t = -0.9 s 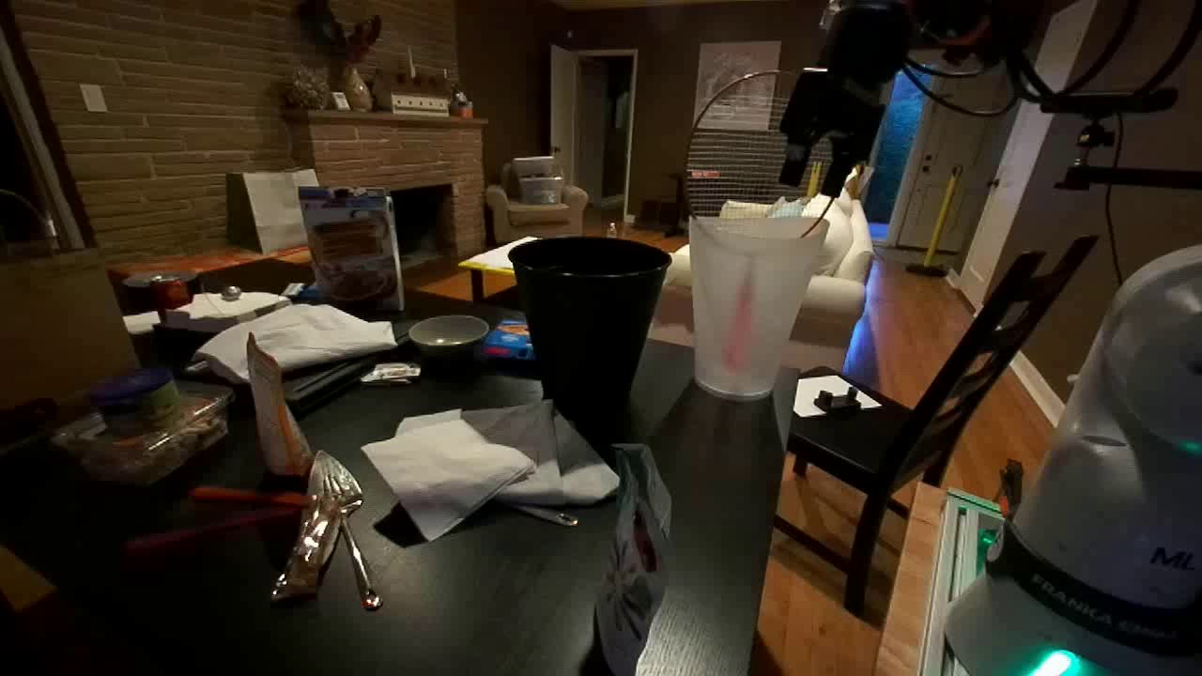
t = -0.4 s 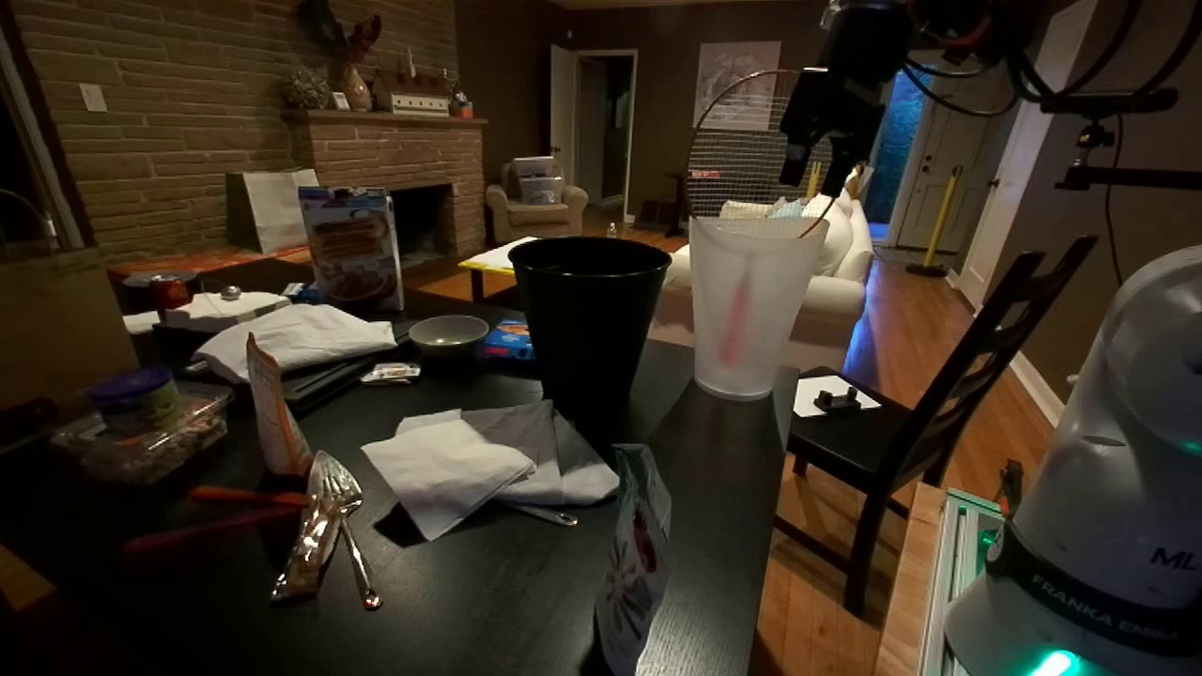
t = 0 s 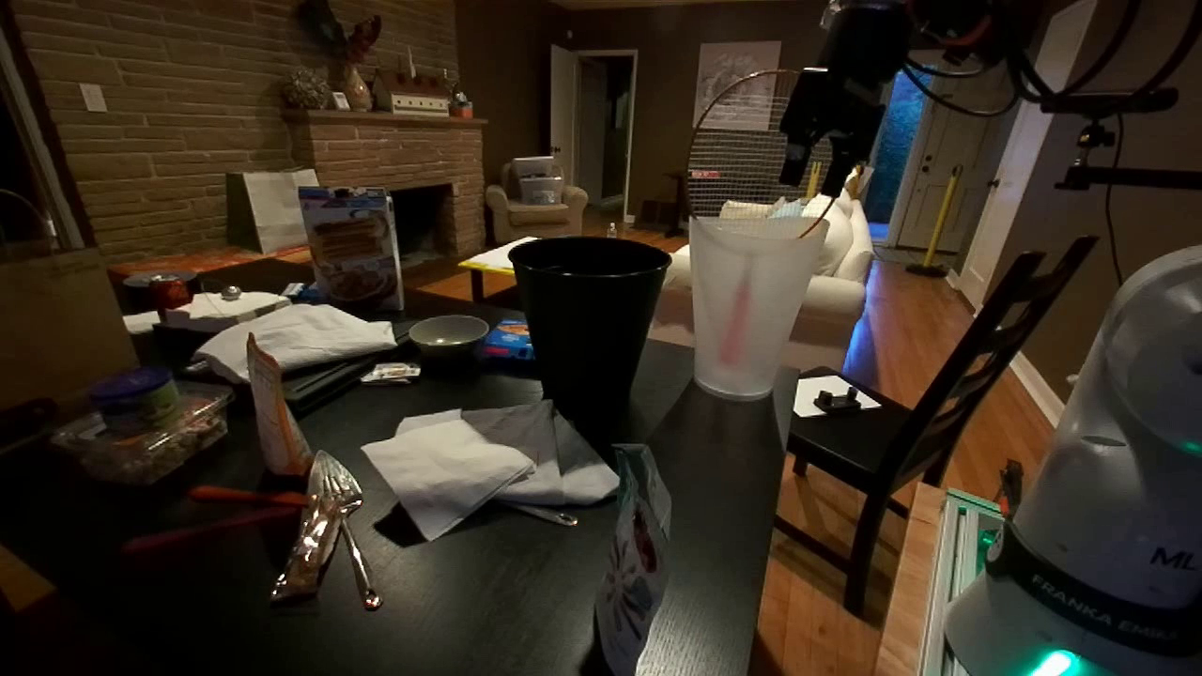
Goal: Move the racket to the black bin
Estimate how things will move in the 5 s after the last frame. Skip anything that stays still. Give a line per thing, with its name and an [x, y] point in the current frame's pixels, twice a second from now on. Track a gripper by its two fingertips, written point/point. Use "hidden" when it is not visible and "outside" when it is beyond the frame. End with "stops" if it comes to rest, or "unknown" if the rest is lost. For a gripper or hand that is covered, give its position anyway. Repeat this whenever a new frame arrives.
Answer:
racket with red handle: [761, 203] [761, 203] [761, 203] [761, 203] [761, 203] [761, 203] [761, 203] [759, 202] [757, 202] [755, 201] [754, 157]
gripper: [829, 196]/[790, 187] [836, 146]/[790, 127] [850, 44]/[802, 14] [850, 45]/[799, 17] [897, 64]/[844, 46] [896, 80]/[844, 66] [870, 95]/[829, 83] [817, 90]/[788, 80] [801, 102]/[780, 96] [783, 107]/[777, 106] [783, 76]/[782, 76]

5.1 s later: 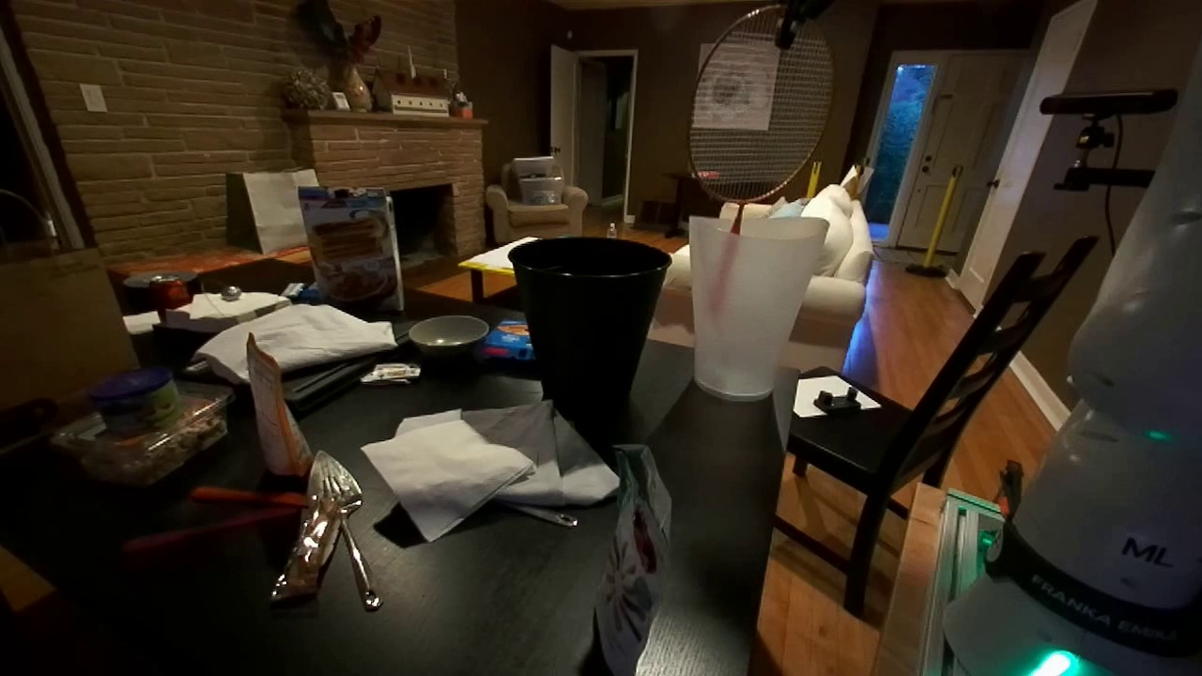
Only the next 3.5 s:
racket with red handle: [753, 143] [756, 91] [744, 39] [700, 1] [642, 19] [622, 92] [602, 165] [588, 214]
gripper: [785, 45]/[783, 44] outside outside outside outside outside [637, 79]/[636, 79] [618, 129]/[610, 127]

